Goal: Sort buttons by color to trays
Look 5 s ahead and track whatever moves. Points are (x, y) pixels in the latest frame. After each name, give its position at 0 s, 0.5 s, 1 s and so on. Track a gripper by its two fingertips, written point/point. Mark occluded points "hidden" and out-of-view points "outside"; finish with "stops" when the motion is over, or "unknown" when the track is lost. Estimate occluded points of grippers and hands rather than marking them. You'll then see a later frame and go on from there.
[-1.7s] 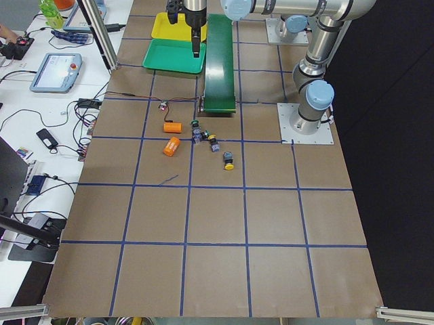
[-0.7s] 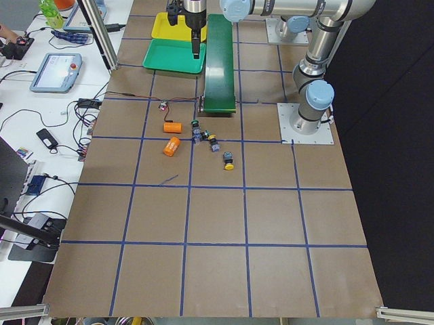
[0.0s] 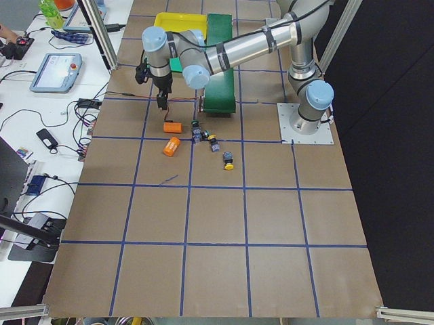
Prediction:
orange cylinder: (172, 127) (172, 127) (172, 127) (174, 116) (176, 106) (194, 99) (212, 92) (223, 89) (223, 88) hidden hidden
robot's left gripper: (166, 109)/(170, 94) (168, 130)/(172, 115) (173, 134)/(177, 119) (175, 131)/(177, 123) (179, 112)/(181, 104) (204, 87)/(209, 81) (219, 89)/(227, 84) (218, 92)/(226, 90) (213, 91)/(228, 86) (196, 99)/(212, 94) (185, 122)/(202, 115)

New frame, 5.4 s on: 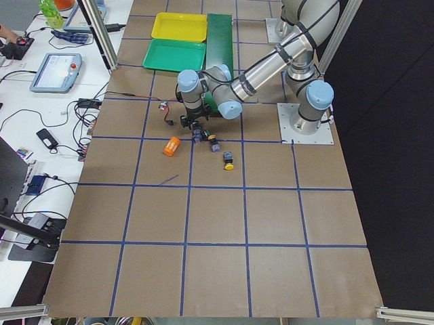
orange cylinder: hidden (221, 78) hidden hidden hidden (222, 71) (222, 68) (222, 66) (221, 64) (221, 61) hidden
green push button: (195, 127) (195, 127) (192, 122) (189, 116) (202, 103) (217, 90) (218, 90) hidden hidden hidden hidden
green push button: (201, 137) (201, 137) (201, 137) (201, 137) (201, 137) (201, 137) (201, 137) (201, 137) (201, 137) (201, 137) (200, 127)
robot's left gripper: (191, 128)/(207, 120) (189, 133)/(203, 126) (189, 132)/(196, 129) (185, 122)/(191, 117) (199, 101)/(200, 95) (217, 96)/(217, 89) (216, 95)/(215, 85) (201, 108)/(200, 94) (200, 138)/(197, 122) (200, 144)/(197, 128) (200, 144)/(198, 133)

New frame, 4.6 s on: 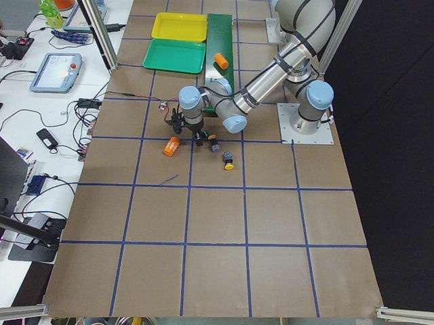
orange cylinder: (221, 61) hidden hidden hidden hidden (221, 50) (221, 49) (221, 47) (220, 45) (220, 43) (220, 41)
green push button: hidden hidden hidden hidden hidden (218, 71) (218, 69) (218, 67) (218, 65) (218, 63) (218, 61)
green push button: (201, 137) (200, 126) (198, 115) (202, 105) (209, 97) (215, 88) hidden hidden hidden (216, 78) (216, 76)
robot's left gripper: (200, 145)/(197, 129) (199, 142)/(198, 133) (196, 126)/(195, 120) (207, 97)/(207, 92) (215, 92)/(215, 87) (209, 92)/(209, 82) (198, 100)/(196, 87) (197, 136)/(196, 121) (200, 148)/(199, 132) (208, 150)/(211, 135) (211, 152)/(217, 138)
robot's right gripper: outside outside outside outside outside outside outside outside (220, 8)/outside (222, 19)/(223, 9) (222, 21)/(224, 12)

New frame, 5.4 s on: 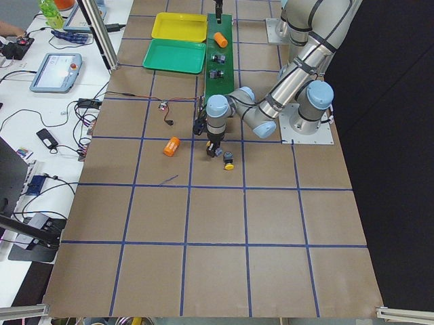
orange cylinder: (220, 39) (220, 37) (220, 35) (220, 34) hidden hidden hidden (220, 26) (220, 25) stops
green push button: (218, 59) hidden hidden hidden hidden hidden hidden (218, 43) (218, 42) (218, 40) (218, 38)
green push button: (216, 74) hidden hidden hidden hidden hidden hidden (216, 58) (216, 56) (216, 54) (216, 52)
yellow push button: (214, 148) (211, 133) (209, 118) (207, 104) (211, 96) (216, 88) (217, 86) (216, 83) (216, 81) (217, 79) (217, 76)
robot's left gripper: (212, 156)/(218, 144) (211, 153)/(214, 146) (206, 130)/(208, 123) (208, 110)/(208, 103) (216, 93)/(214, 87) (219, 95)/(216, 87) (216, 104)/(211, 91) (221, 138)/(220, 123) (231, 160)/(229, 144) (232, 165)/(231, 148) (229, 164)/(229, 147)
robot's right gripper: (219, 24)/(221, 15) (221, 29)/(222, 20) (223, 32)/(223, 23) (223, 32)/(223, 23) (223, 33)/(223, 24) stops

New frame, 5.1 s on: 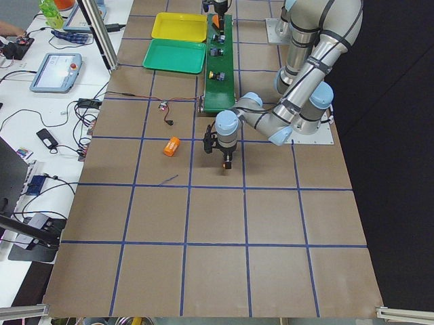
orange cylinder: (219, 21) (219, 20) (218, 18) (218, 17) (218, 15) (216, 14) (214, 13) (212, 11) (212, 9) (210, 9) (208, 9)
green push button: (218, 38) (218, 36) (218, 35) (216, 32) (215, 30) (204, 37) (193, 44) (183, 49) stops
yellow push button: (217, 76) (217, 73) (217, 71) (217, 69) (217, 66) hidden hidden hidden (217, 58) (217, 56) (217, 54)
yellow push button: (228, 160) (228, 160) (228, 160) (223, 146) (218, 131) (219, 116) (219, 101) (219, 88) (219, 86) (219, 83) (219, 81)
robot's left gripper: (229, 165)/(228, 148) (228, 166)/(228, 149) (229, 166)/(228, 149) (228, 166)/(226, 151) (219, 140)/(218, 126) (212, 109)/(213, 96) (216, 94)/(217, 83) (220, 95)/(220, 81) (209, 95)/(209, 81) (181, 113)/(187, 99) (164, 138)/(172, 123)
robot's right gripper: (222, 36)/(222, 27) (222, 36)/(222, 27) (222, 38)/(222, 29) (222, 39)/(222, 31) (217, 34)/(218, 30) (193, 31)/(194, 27) (185, 40)/(186, 35) (190, 37)/(191, 29) (210, 32)/(210, 24) (218, 36)/(217, 28) (215, 35)/(215, 32)

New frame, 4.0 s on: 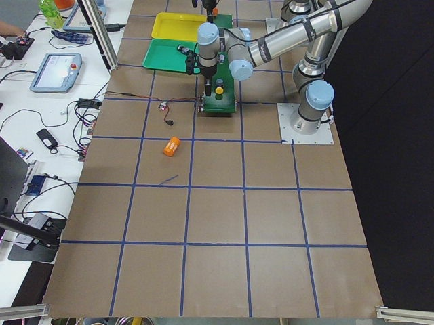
green push button: hidden hidden hidden (196, 29) (180, 44) (179, 45) stops
yellow push button: (217, 58) (217, 56) (217, 54) (217, 52) (217, 50) (217, 48) (217, 46) hidden hidden hidden hidden
yellow push button: (219, 86) (219, 83) (219, 81) (219, 78) (219, 76) (219, 74) (219, 72) hidden hidden hidden hidden
orange cylinder with white print: (172, 146) (172, 146) (172, 146) (172, 146) (172, 146) (172, 146) (172, 146) (180, 132) (191, 111) (203, 90) (210, 88)
robot's left gripper: (209, 95)/(209, 81) (181, 113)/(187, 99) (164, 138)/(172, 123) (161, 147)/(170, 132) (162, 149)/(172, 135) (164, 150)/(173, 135) (166, 151)/(174, 136) (170, 152)/(177, 137) (176, 134)/(179, 119) (198, 98)/(198, 85) (214, 92)/(214, 80)
robot's right gripper: (210, 32)/(210, 24) (218, 36)/(217, 28) (215, 35)/(215, 32) (194, 31)/(194, 28) (182, 35)/(182, 32) (187, 29)/(186, 20) (207, 18)/(206, 10) (216, 26)/(216, 18) (217, 28)/(217, 19) (217, 28)/(218, 20) (218, 34)/(219, 25)

